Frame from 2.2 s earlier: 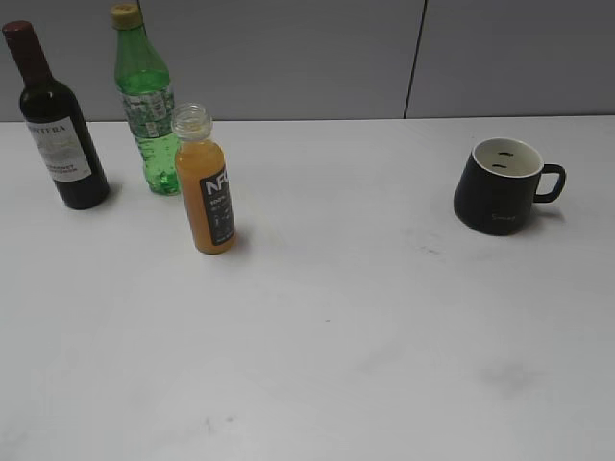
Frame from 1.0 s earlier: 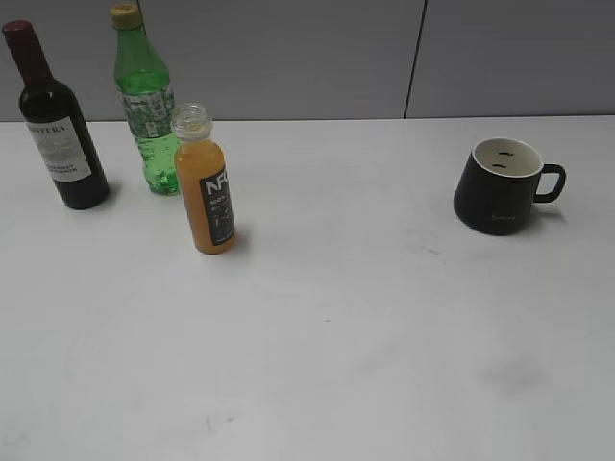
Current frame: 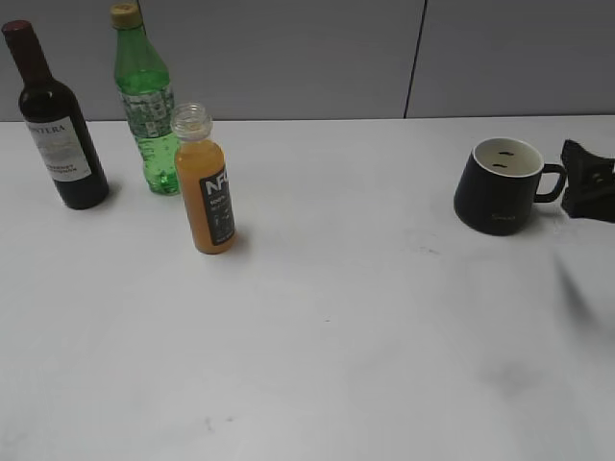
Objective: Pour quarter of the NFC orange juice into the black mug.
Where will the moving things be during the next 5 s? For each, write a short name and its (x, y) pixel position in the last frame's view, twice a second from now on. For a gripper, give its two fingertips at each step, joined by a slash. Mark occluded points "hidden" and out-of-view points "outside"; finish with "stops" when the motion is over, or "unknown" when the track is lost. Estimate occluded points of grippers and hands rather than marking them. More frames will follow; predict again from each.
black mug: (503, 186) (503, 186) (503, 186) (502, 186) (502, 186) (498, 185) (497, 185) (483, 165) (431, 162) (314, 238) (280, 300)
robot's right gripper: (599, 148)/outside (593, 223)/outside (590, 199)/outside (580, 188)/outside (564, 176)/outside (563, 176)/(578, 175) (566, 173)/(569, 173) (573, 157)/(576, 157) (504, 125)/(507, 125) (358, 182)/(361, 181) (337, 247)/(339, 246)

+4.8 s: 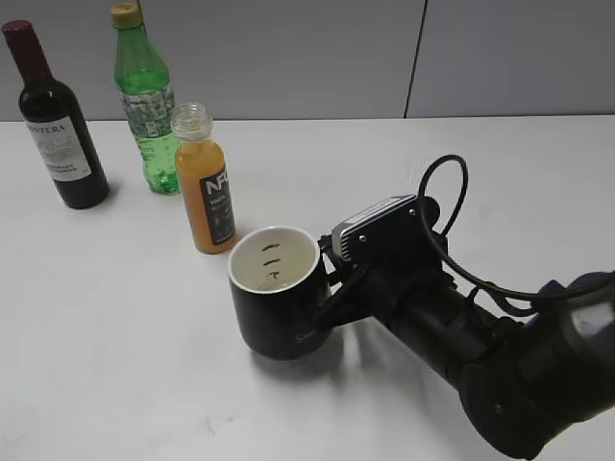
black mug: (281, 292) (280, 310) stops
robot's right gripper: (341, 233)/(343, 232) (336, 251)/(339, 250) (336, 252)/(339, 251) (331, 252)/(344, 247) (332, 265)/(361, 255) (328, 270)/(375, 254) (354, 280)/(404, 261) (380, 230)/(441, 205) (412, 327)/(469, 293) (560, 337)/outside outside

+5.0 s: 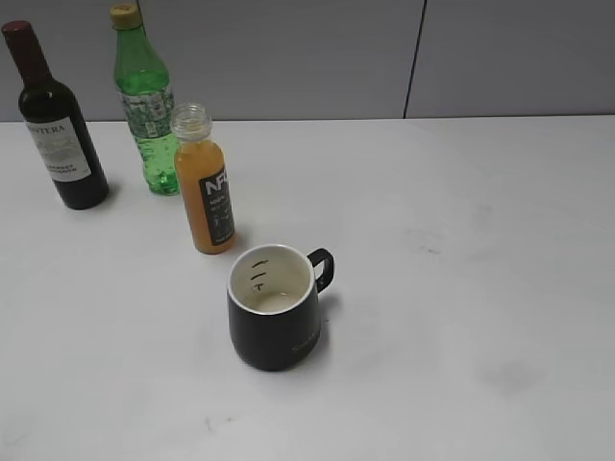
robot's left gripper: outside outside outside outside outside outside outside outside outside outside/(60, 135) (117, 198)/(171, 217)

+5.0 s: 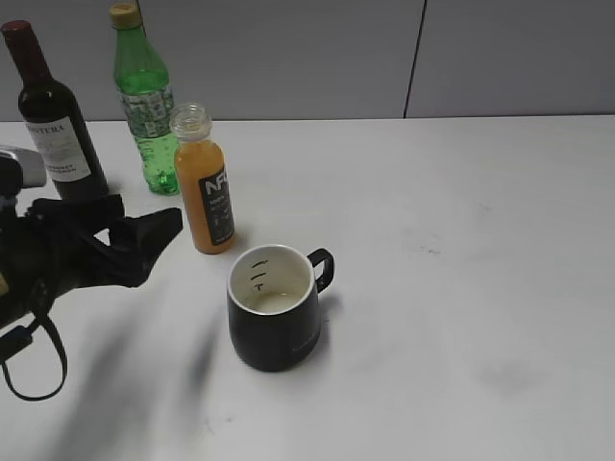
NFC orange juice bottle: (204, 181) (204, 181) (204, 181) (204, 181) (204, 181) (206, 180) (207, 178) (200, 178) (183, 175) (183, 180) (182, 185)
robot's left gripper: (117, 198)/(171, 217) (159, 204)/(207, 223) (168, 188)/(214, 208) (189, 183)/(231, 206) (203, 177)/(243, 200) (210, 175)/(244, 196) (213, 176)/(242, 194) (208, 179)/(237, 197) (186, 168)/(218, 188) (182, 174)/(214, 197) (184, 171)/(213, 201)

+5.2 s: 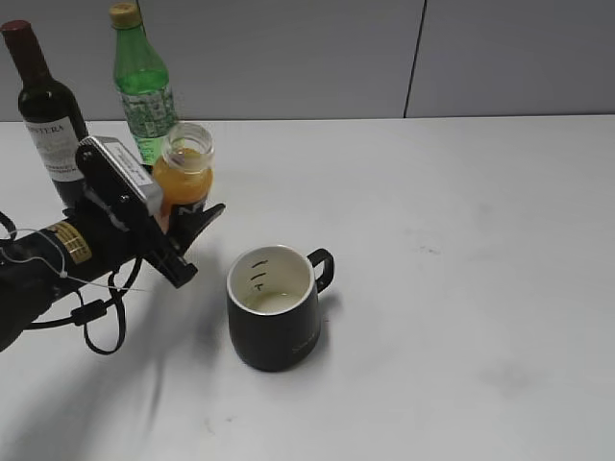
NFC orange juice bottle: (182, 187) (190, 196) (195, 209) (200, 213) (205, 207) (209, 199) (211, 202) (213, 205) stops
robot's left gripper: (185, 169)/(212, 203) (190, 167)/(209, 206) (196, 173)/(209, 212) (199, 172)/(207, 212) (204, 154)/(214, 194) (207, 156)/(216, 195) (210, 157)/(215, 195) (214, 159)/(216, 196) stops

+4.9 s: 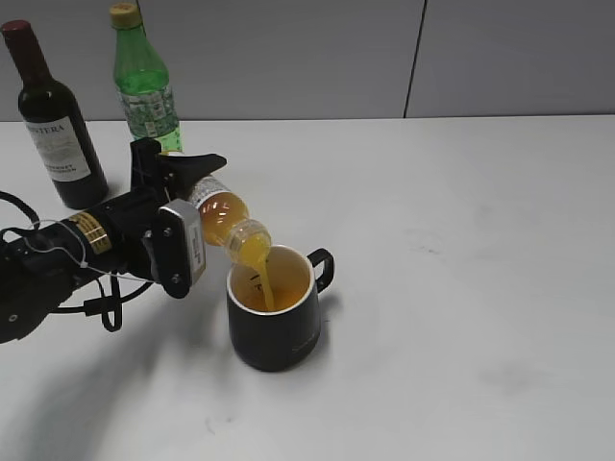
NFC orange juice bottle: (215, 208) (215, 208) (215, 208) (215, 208) (215, 208) (215, 208) (215, 207) (211, 202) (200, 195) (182, 193) (191, 177)
robot's left gripper: (216, 160)/(216, 197) (216, 160)/(216, 196) (216, 160)/(216, 196) (216, 160)/(216, 196) (217, 160)/(216, 196) (217, 160)/(216, 196) (217, 160)/(216, 196) (213, 158)/(219, 197) (212, 178)/(235, 213) (190, 190)/(222, 207) (189, 190)/(221, 205)

